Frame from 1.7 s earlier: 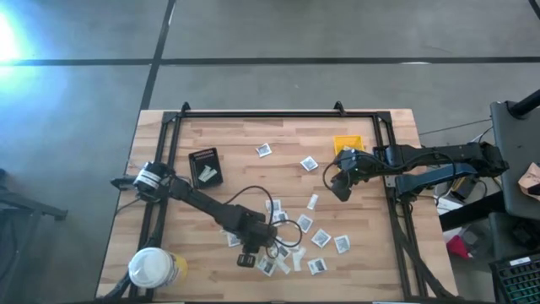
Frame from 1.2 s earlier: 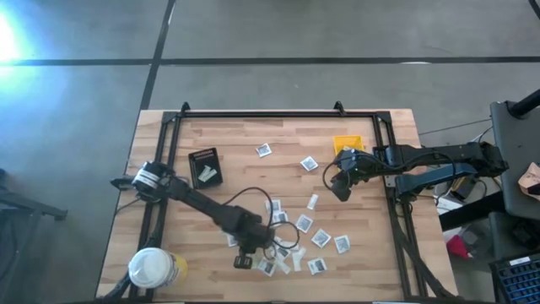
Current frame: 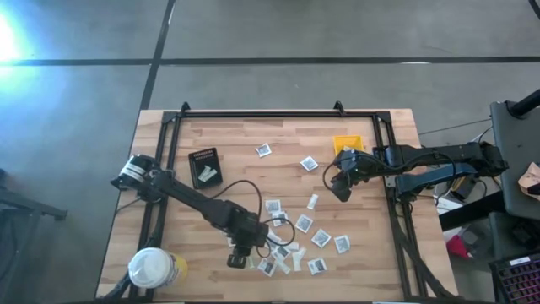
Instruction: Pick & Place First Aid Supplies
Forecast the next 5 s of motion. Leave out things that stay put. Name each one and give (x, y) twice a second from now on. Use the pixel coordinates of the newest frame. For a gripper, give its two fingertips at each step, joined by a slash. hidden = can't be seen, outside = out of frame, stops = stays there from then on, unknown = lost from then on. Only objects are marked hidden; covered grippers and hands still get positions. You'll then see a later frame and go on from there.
robot's left gripper: (251, 248)/(249, 254) (250, 246)/(248, 255) (251, 246)/(249, 255) (249, 248)/(247, 257) (247, 254)/(245, 262) (244, 251)/(243, 255) (243, 256)/(243, 256) (246, 249)/(246, 249) (234, 201)/(234, 201) (210, 170)/(210, 170) (202, 163)/(202, 163)

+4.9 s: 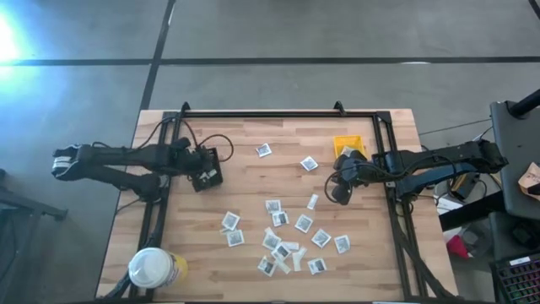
robot's left gripper: (202, 163)/(202, 163) (204, 168)/(204, 168) (205, 168)/(206, 169) (203, 162)/(207, 169) (211, 153)/(215, 160) (231, 165)/(233, 174) (241, 185)/(241, 195) (237, 196)/(237, 206) (235, 205)/(235, 214) stops
robot's right gripper: (332, 180)/(332, 179) (325, 181)/(326, 180) (322, 186)/(323, 185) (322, 188)/(323, 186) (330, 202)/(330, 198) (339, 223)/(340, 220) (340, 229)/(342, 227) (326, 240)/(325, 234) (331, 247)/(327, 239) stops

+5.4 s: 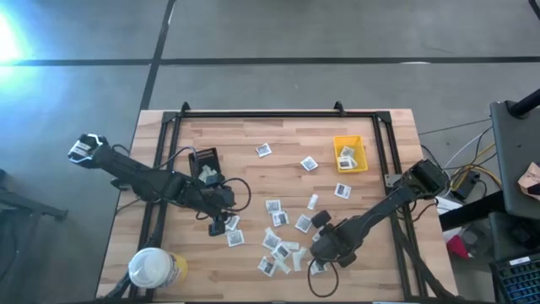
square white wipe packet: (321, 238) (321, 237) (320, 227) (320, 187) (339, 143) hidden hidden hidden hidden (347, 154) hidden
robot's left gripper: (235, 204)/(236, 214) (235, 204)/(236, 214) (235, 205)/(235, 214) (233, 205)/(234, 214) (233, 205)/(233, 214) (233, 205)/(234, 214) (233, 205)/(234, 214) (233, 205)/(234, 214) (233, 205)/(234, 214) (230, 205)/(233, 213) (220, 210)/(225, 216)
robot's right gripper: (328, 241)/(326, 238) (327, 241)/(327, 241) (326, 234)/(326, 234) (323, 189)/(323, 189) (339, 147)/(339, 147) (348, 148)/(348, 148) (346, 156)/(346, 156) (349, 162)/(350, 162) (347, 163)/(352, 159) (345, 167)/(349, 163) (336, 173)/(338, 170)

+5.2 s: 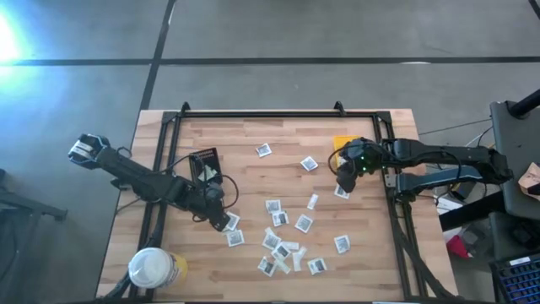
robot's left gripper: (218, 214)/(224, 219) (224, 217)/(229, 222) (234, 215)/(237, 220) (248, 209)/(249, 216) (240, 203)/(244, 211) (232, 214)/(237, 220) (224, 215)/(230, 220) (227, 215)/(233, 220) (228, 216)/(233, 221) (221, 214)/(227, 218) (221, 217)/(227, 222)

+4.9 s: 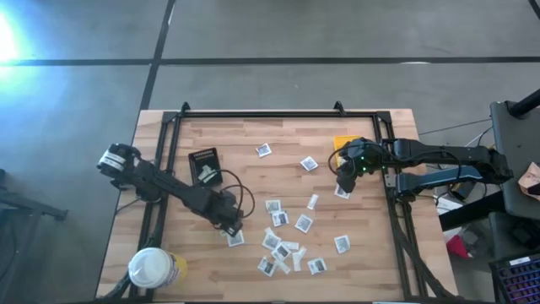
square white wipe packet: hidden hidden hidden hidden (230, 192) (236, 173) (257, 172) (265, 169) (267, 165) (271, 162) (275, 158)
robot's left gripper: (222, 217)/(228, 222) (222, 218)/(227, 223) (222, 219)/(223, 221) (227, 216)/(227, 216) (225, 188)/(225, 188) (234, 167)/(234, 167) (254, 168)/(254, 168) (261, 166)/(261, 166) (261, 162)/(261, 162) (265, 160)/(265, 160) (270, 156)/(270, 156)
robot's right gripper: (335, 174)/(336, 171) (334, 173)/(336, 171) (334, 173)/(335, 171) (334, 173)/(335, 171) (334, 173)/(335, 170) (332, 172)/(333, 170) (310, 184)/(311, 182) (289, 186)/(290, 183) (280, 176)/(281, 171) (277, 166)/(280, 158) (276, 162)/(279, 156)

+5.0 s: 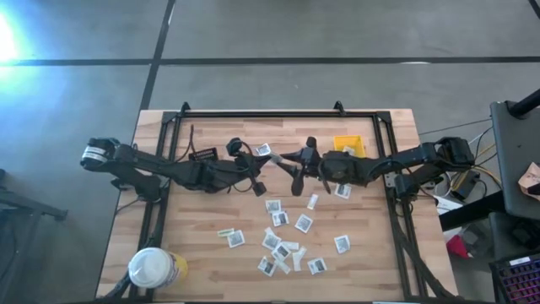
square white wipe packet: (275, 158) (273, 168) (270, 179) stops
robot's left gripper: (270, 156)/(270, 156) (270, 156)/(270, 156) (267, 158)/(268, 160) (262, 159)/(265, 164) (253, 170)/(255, 175) (244, 179)/(245, 183) (240, 186)/(241, 190) stops
robot's right gripper: (276, 162)/(279, 156) (278, 158)/(278, 157) (283, 163)/(283, 163) (284, 165)/(284, 165) (290, 169)/(291, 167) (301, 166)/(302, 158) (307, 173)/(306, 165) (312, 168)/(312, 161) (305, 173)/(305, 166) (310, 174)/(308, 167) (313, 174)/(311, 167)

